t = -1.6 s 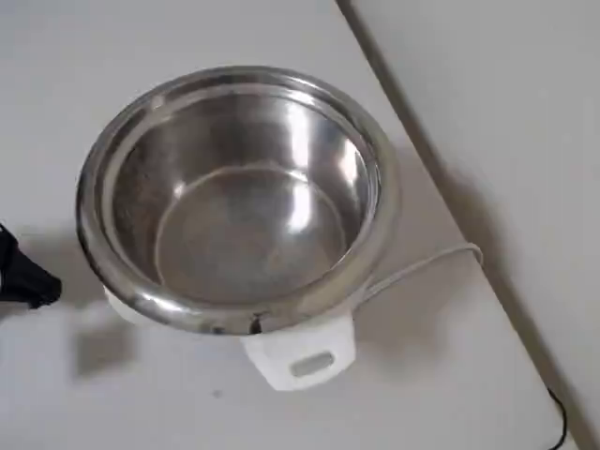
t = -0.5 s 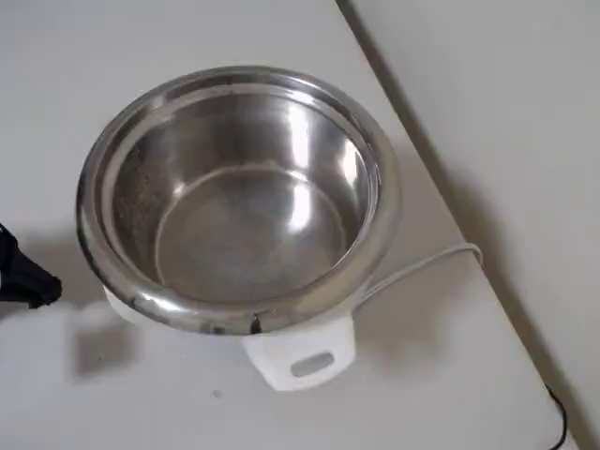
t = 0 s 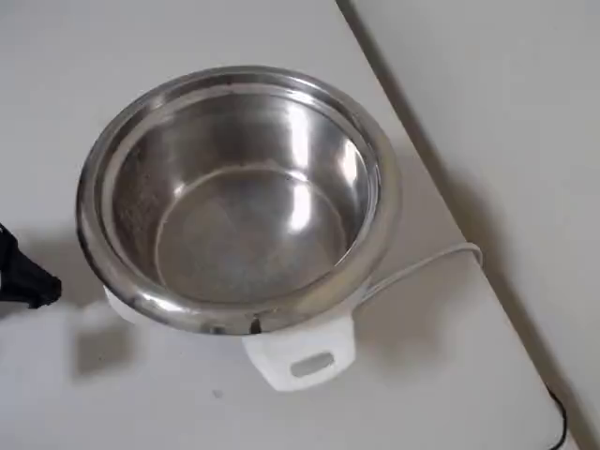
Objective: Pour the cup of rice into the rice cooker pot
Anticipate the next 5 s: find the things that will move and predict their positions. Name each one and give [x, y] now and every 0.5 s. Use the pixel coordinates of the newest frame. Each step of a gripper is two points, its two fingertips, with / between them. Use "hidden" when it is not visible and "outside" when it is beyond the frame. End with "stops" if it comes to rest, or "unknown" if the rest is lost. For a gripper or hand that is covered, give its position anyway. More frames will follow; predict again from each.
black robot gripper: [54, 296]/[59, 285] [36, 238]/[40, 201] [32, 177]/[21, 118] [87, 99]/[6, 37] [128, 150]/[66, 98] [169, 201]/[127, 159] [176, 192]/[133, 153] [184, 183]/[139, 147] [189, 177]/[154, 149] [194, 168]/[164, 142] [193, 124]/[161, 102]

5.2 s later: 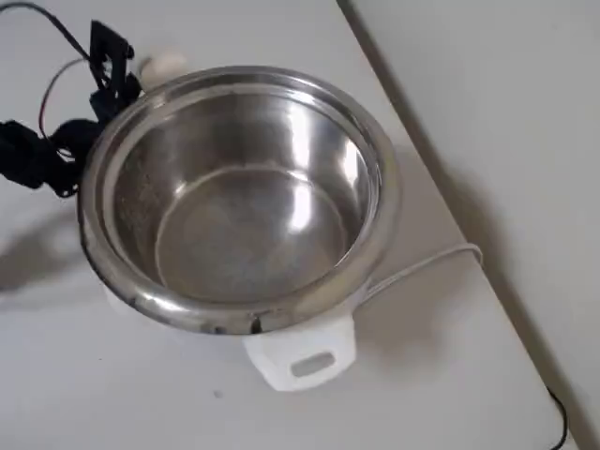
translucent plastic cup: [167, 82] [178, 39] [189, 6] [195, 18] [201, 30] [206, 39] hidden hidden hidden hidden hidden
white rice: [166, 75] hidden hidden hidden hidden [244, 235] [246, 236] stops
black robot gripper: [191, 98]/[157, 77] [209, 46]/[173, 34] [223, 5]/[188, 1] [224, 7]/[198, 8] [225, 9]/[208, 14] [218, 11]/[207, 17] [182, 10]/[164, 9] [145, 8]/[122, 0] [177, 88]/[155, 70] [188, 135]/[164, 111] [187, 160]/[156, 132]

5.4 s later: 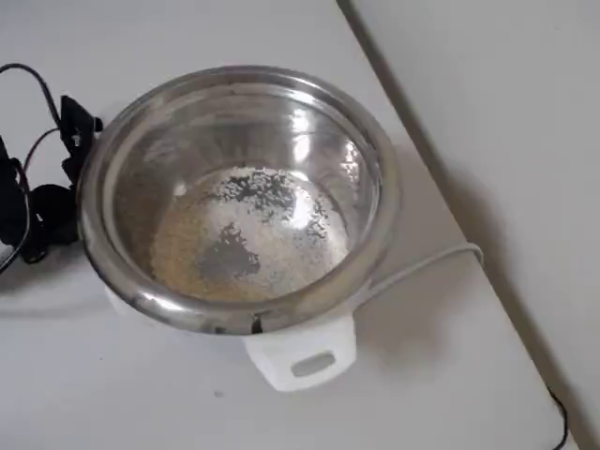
black robot gripper: [186, 180]/[150, 150] [186, 137]/[135, 100] [186, 94]/[121, 50] [171, 73]/[99, 19] [95, 137]/[52, 67] [35, 200]/[18, 126] [35, 265]/[32, 229] [36, 304]/[41, 292] stops

